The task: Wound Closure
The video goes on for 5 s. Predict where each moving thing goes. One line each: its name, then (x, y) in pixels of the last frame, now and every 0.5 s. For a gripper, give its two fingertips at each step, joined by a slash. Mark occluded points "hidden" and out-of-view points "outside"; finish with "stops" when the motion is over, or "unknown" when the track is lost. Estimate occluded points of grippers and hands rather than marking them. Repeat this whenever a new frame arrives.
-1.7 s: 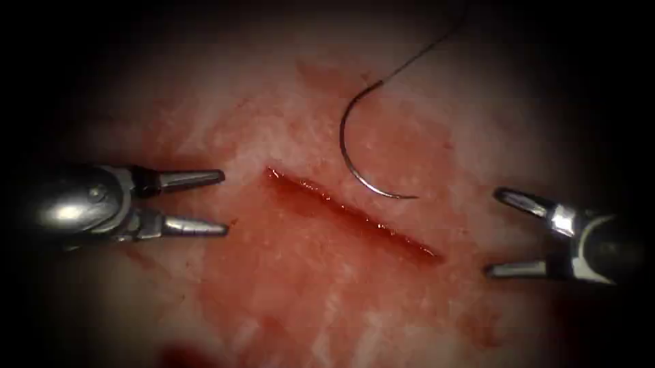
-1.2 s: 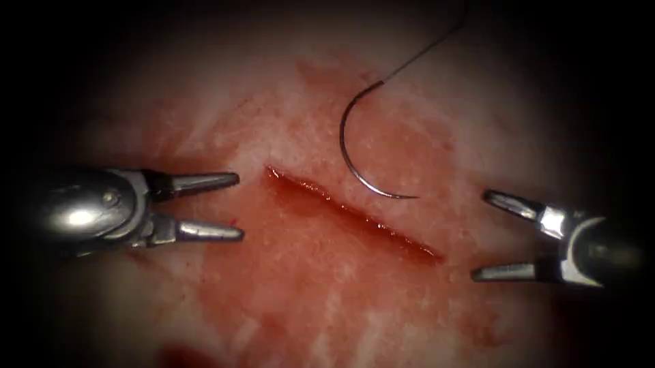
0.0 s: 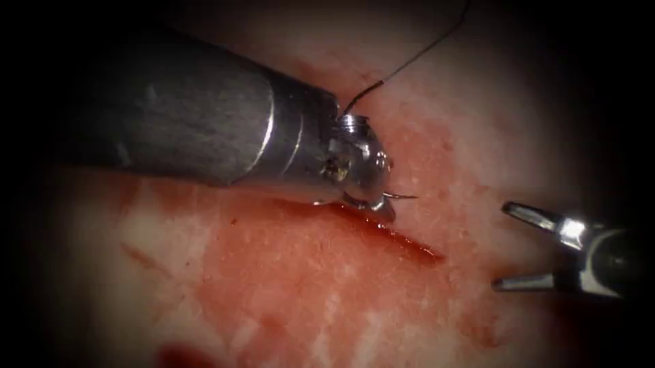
curved suture needle: (363, 148) (334, 137) (306, 126) (288, 137) (281, 149) (281, 159) (281, 170) (309, 164) (344, 153) (355, 126) (358, 113)
left gripper: (387, 174)/(393, 219) (367, 174)/(369, 206) (347, 175)/(346, 194) (317, 201)/(315, 219) (302, 223)/(299, 242) (298, 238)/(295, 256) (294, 254)/(291, 271) (285, 229)/(279, 271) (274, 195)/(265, 268) (299, 187)/(297, 252) (311, 202)/(312, 253)
right gripper: (503, 208)/(492, 285) (497, 200)/(487, 276) (491, 192)/(482, 268) (439, 148)/(429, 214) (382, 123)/(371, 177) (330, 116)/(320, 159) (278, 110)/(268, 142) (301, 96)/(292, 120) (343, 80)/(334, 97) (358, 50)/(351, 68) (360, 41)/(353, 60)

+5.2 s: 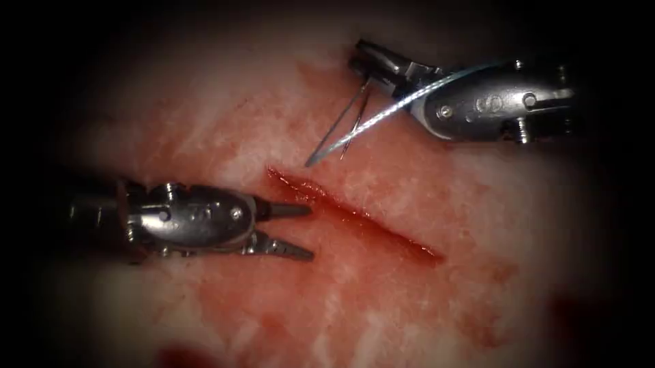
curved suture needle: (355, 113) (332, 112) (330, 128) (344, 134) (337, 126) (330, 129) (323, 143) (329, 143) (335, 142) stops
left gripper: (311, 211)/(313, 257) (310, 221)/(312, 261) (305, 222)/(305, 260) (302, 224)/(303, 262) (297, 223)/(301, 261) (299, 223)/(301, 261) (299, 224)/(301, 262) (297, 225)/(298, 262) stops
right gripper: (358, 44)/(350, 62) (324, 56)/(318, 76) (318, 78)/(313, 98) (336, 84)/(331, 101) (330, 79)/(323, 97) (319, 84)/(314, 103) (312, 100)/(306, 120) (322, 97)/(315, 115) (332, 94)/(323, 111) (337, 91)/(328, 107) (339, 88)/(331, 102)

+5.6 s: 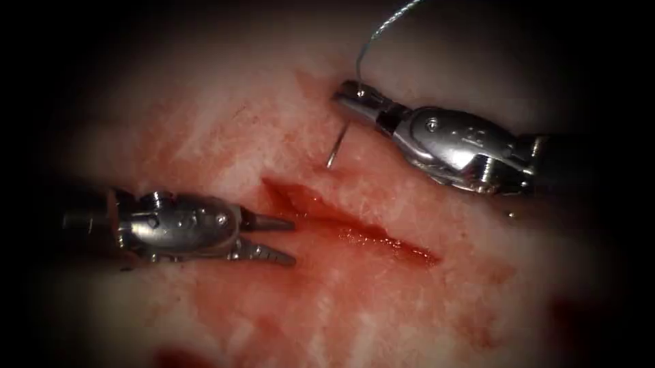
curved suture needle: (341, 145) (317, 171) (306, 209) (310, 212) (323, 186) (324, 184) (324, 187) (316, 201) (297, 227) (273, 251) (259, 230)
left gripper: (295, 226)/(296, 262) (293, 227)/(293, 263) (289, 227)/(291, 262) (289, 223)/(288, 263) (292, 216)/(283, 269) (312, 207)/(303, 261) (329, 211)/(322, 251) (329, 229)/(324, 250) (308, 251)/(302, 271) (273, 279)/(267, 297) (253, 258)/(248, 274)
right gripper: (342, 84)/(334, 97) (308, 110)/(301, 123) (294, 147)/(287, 160) (309, 146)/(285, 187) (369, 112)/(350, 157) (370, 113)/(354, 158) (370, 113)/(354, 158) (370, 114)/(353, 159) (370, 115)/(352, 160) (368, 118)/(349, 163) (368, 127)/(349, 174)

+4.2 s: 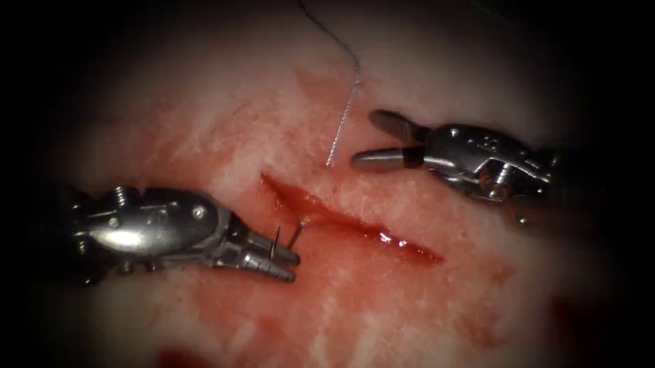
curved suture needle: (290, 237) (262, 260) (262, 195) (269, 108) (275, 21) (307, 92) (339, 180) (344, 185) (351, 185) (363, 190) (370, 195)
left gripper: (300, 260)/(294, 279) (255, 291)/(249, 309) (261, 218)/(257, 232) (279, 119)/(278, 129) (298, 20)/(300, 26) (318, 127)/(317, 150) (344, 233)/(343, 255) (349, 244)/(346, 266) (351, 245)/(349, 266) (320, 237)/(304, 306) (297, 202)/(292, 256)
right gripper: (369, 116)/(351, 160) (367, 120)/(348, 165) (370, 134)/(352, 182) (375, 151)/(357, 204) (380, 168)/(363, 225) (381, 173)/(367, 227) (376, 157)/(361, 199) (358, 143)/(341, 173) (346, 145)/(337, 161) (351, 147)/(346, 160) (361, 146)/(356, 160)

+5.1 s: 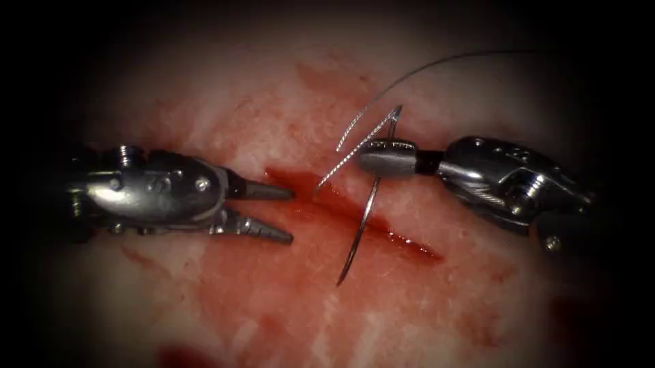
curved suture needle: (372, 195) (367, 194) (362, 191) (362, 194) (362, 197) (349, 189) (333, 180) (323, 174) (326, 172) (330, 169) (327, 175)
left gripper: (294, 194)/(293, 240) (313, 192)/(314, 215) (315, 179)/(329, 195) (312, 184)/(316, 206) (310, 190)/(304, 217) (304, 189)/(297, 220) (298, 187)/(291, 222) (287, 175)/(281, 215) (285, 231)/(280, 270) (290, 261)/(284, 298) (268, 261)/(262, 299)
right gripper: (363, 146)/(358, 159) (356, 145)/(350, 158) (352, 146)/(345, 159) (352, 145)/(345, 159) (352, 144)/(345, 159) (345, 128)/(338, 142) (337, 108)/(329, 122) (328, 100)/(320, 115) (331, 101)/(323, 116) (337, 97)/(329, 112) (334, 104)/(326, 120)

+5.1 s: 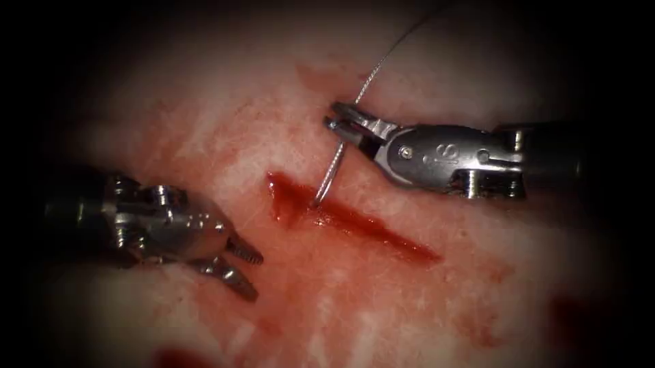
curved suture needle: (326, 177) (318, 187) (310, 198) (302, 210) (298, 213) (296, 216) (287, 219) (280, 225) (274, 238) (279, 238) (288, 225)
left gripper: (262, 261)/(256, 298) (257, 270)/(251, 307) (257, 270)/(250, 309) (255, 271)/(248, 310) (255, 271)/(249, 310) (253, 272)/(247, 310) (250, 274)/(244, 310) (245, 275)/(241, 311) (242, 273)/(239, 309) (246, 269)/(240, 306) (259, 262)/(246, 306)
right gripper: (333, 106)/(324, 123) (321, 114)/(313, 131) (308, 125)/(300, 141) (300, 137)/(292, 154) (302, 137)/(293, 153) (304, 141)/(294, 157) (292, 145)/(283, 159) (285, 155)/(276, 169) (272, 182)/(265, 195) (287, 195)/(268, 224) (352, 169)/(327, 211)

